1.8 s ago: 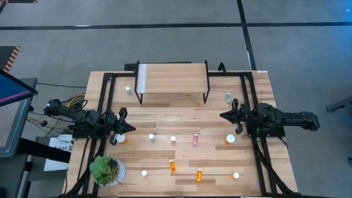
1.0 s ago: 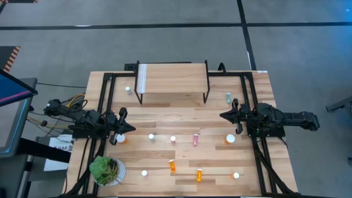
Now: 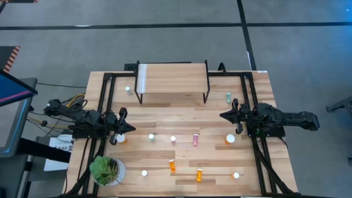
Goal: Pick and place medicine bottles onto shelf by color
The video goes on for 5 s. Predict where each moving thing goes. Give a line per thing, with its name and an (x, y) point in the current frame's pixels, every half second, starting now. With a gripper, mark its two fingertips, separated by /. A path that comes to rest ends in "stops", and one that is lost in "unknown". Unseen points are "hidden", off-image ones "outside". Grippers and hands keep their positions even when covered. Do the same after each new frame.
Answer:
robot's right gripper: (219, 115)/(219, 113) (219, 115)/(219, 113) (219, 115)/(219, 113) (219, 115)/(219, 113) (222, 111)/(222, 109) (226, 106)/(226, 104) (228, 101)/(228, 100) (226, 102)/(227, 101) (220, 103)/(220, 101) (209, 116)/(209, 114) (207, 116)/(208, 115)

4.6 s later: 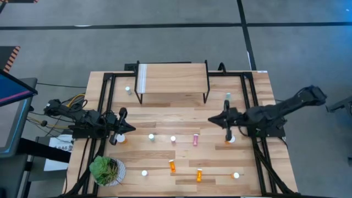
robot's right gripper: (207, 120)/(207, 118) (209, 115)/(209, 114) (216, 118)/(217, 115) (227, 125)/(232, 119) (230, 131)/(235, 123) (231, 125)/(237, 119) (231, 134)/(236, 127) (228, 139)/(233, 131) (229, 143)/(233, 135) stops

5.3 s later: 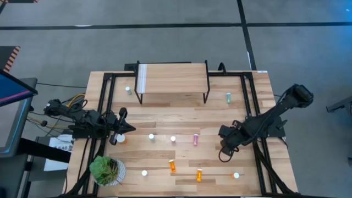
large orange bottle with white cap: hidden (210, 124) (204, 109) (198, 90) (191, 71) (197, 68) (197, 66) (199, 69) hidden hidden hidden
robot's right gripper: (225, 143)/(228, 135) (213, 131)/(215, 124) (203, 109)/(206, 102) (197, 89)/(201, 81) (192, 75)/(196, 69) (198, 71)/(203, 66) (196, 69)/(202, 64) (198, 72)/(203, 68) (196, 71)/(201, 66) (195, 71)/(201, 65) (192, 71)/(198, 66)

